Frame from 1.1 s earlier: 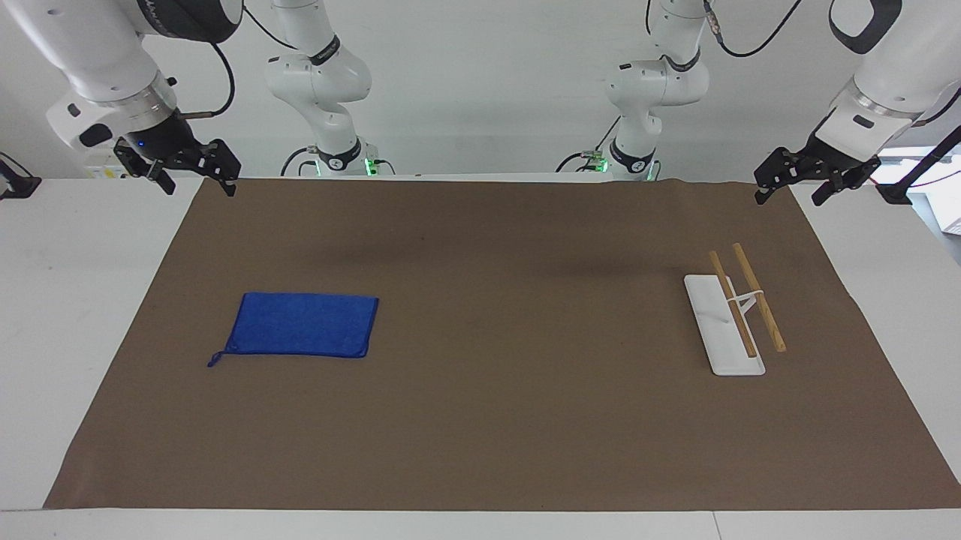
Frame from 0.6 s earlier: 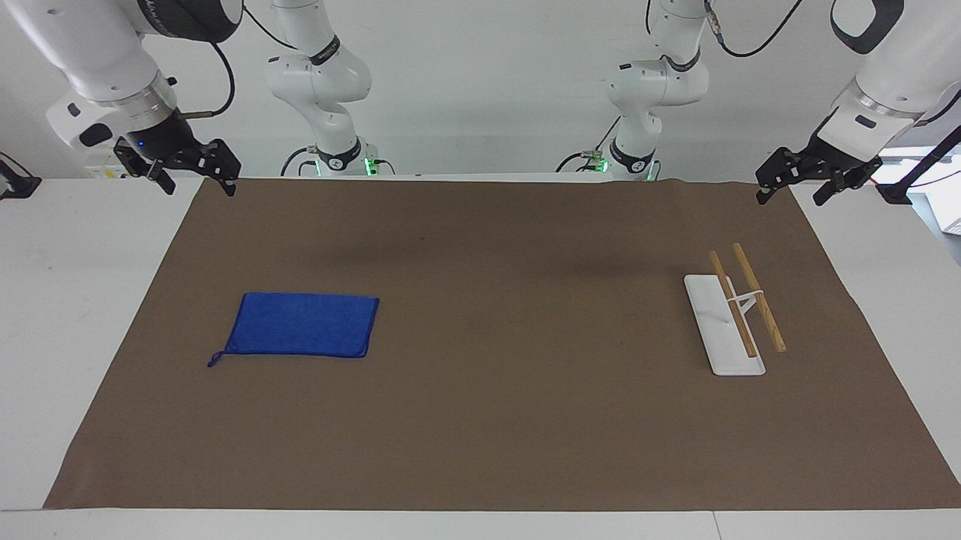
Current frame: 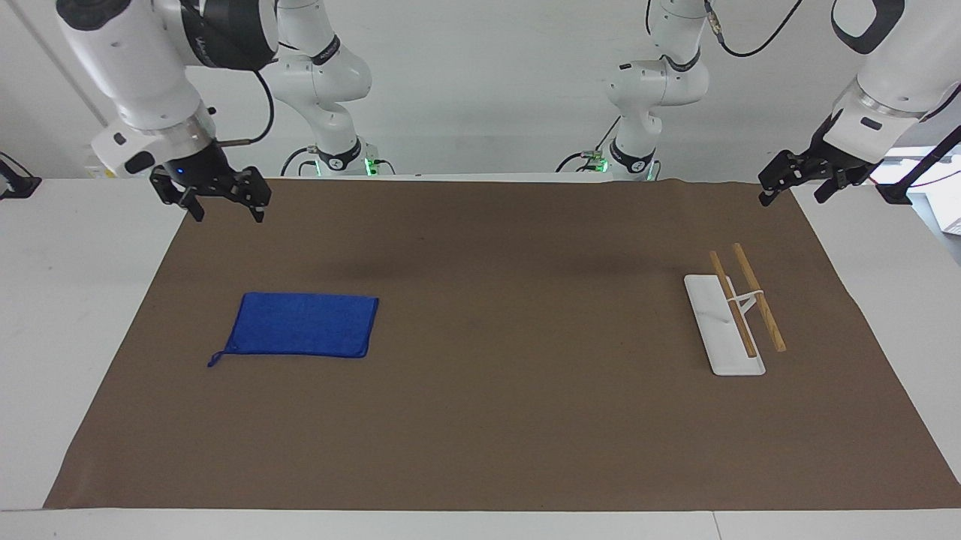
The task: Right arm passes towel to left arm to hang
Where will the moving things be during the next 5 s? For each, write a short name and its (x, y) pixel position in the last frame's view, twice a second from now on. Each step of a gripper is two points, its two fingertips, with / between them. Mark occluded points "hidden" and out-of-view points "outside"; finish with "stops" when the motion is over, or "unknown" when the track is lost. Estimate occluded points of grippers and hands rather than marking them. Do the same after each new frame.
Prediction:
blue towel: (302, 326) (302, 326) (302, 326) (302, 325) (300, 324) (316, 321) (388, 301) (490, 270) (553, 250) (573, 241) (572, 241)
robot's left gripper: (770, 200)/(821, 196) (770, 200)/(821, 195) (770, 200)/(821, 195) (770, 200)/(821, 195) (770, 198)/(820, 194) (780, 185)/(828, 177) (768, 215)/(802, 192) (710, 249)/(725, 218) (629, 273)/(641, 241) (597, 271)/(612, 238) (605, 262)/(608, 252)
robot's right gripper: (205, 220)/(261, 221) (270, 294)/(316, 293) (272, 308)/(311, 306) (279, 317)/(316, 315) (290, 318)/(308, 317) (300, 311)/(304, 311) (370, 287)/(373, 287) (486, 262)/(489, 263) (553, 236)/(556, 237) (569, 231)/(571, 233) (568, 231)/(570, 233)

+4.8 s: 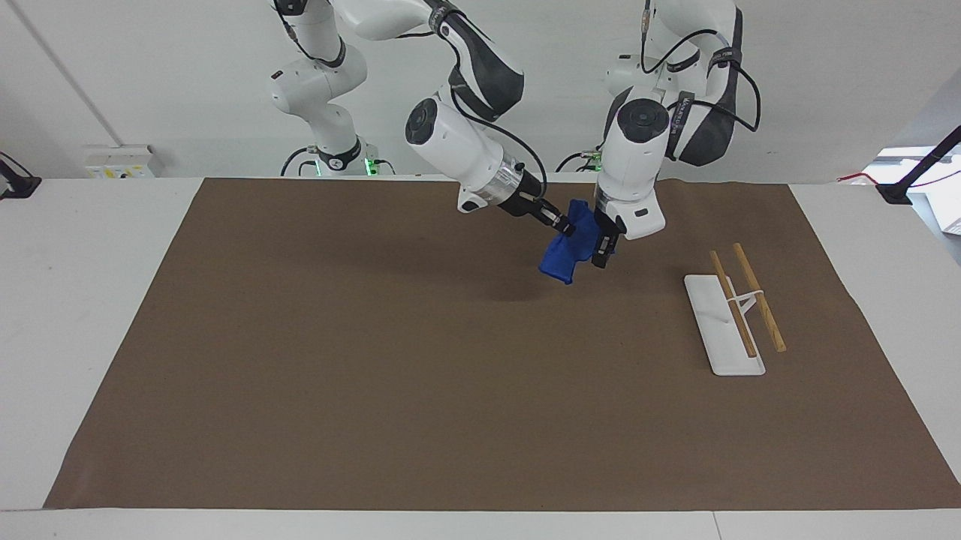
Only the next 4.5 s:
blue towel: (572, 241) (573, 244) (602, 282) (669, 293) (725, 304) (754, 312) (750, 316) (740, 322) stops
robot's left gripper: (601, 267)/(610, 243) (607, 257)/(608, 257) (627, 258)/(627, 257) (701, 263)/(701, 262) (778, 271)/(778, 270) (830, 292)/(830, 291) (823, 294)/(823, 293) (828, 299)/(824, 282) (822, 261)/(830, 229) (796, 211)/(841, 196)
robot's right gripper: (568, 232)/(570, 233) (567, 231)/(571, 234) (540, 233)/(568, 245) (408, 285)/(453, 290) (221, 208)/(280, 213) (170, 173)/(228, 179) stops

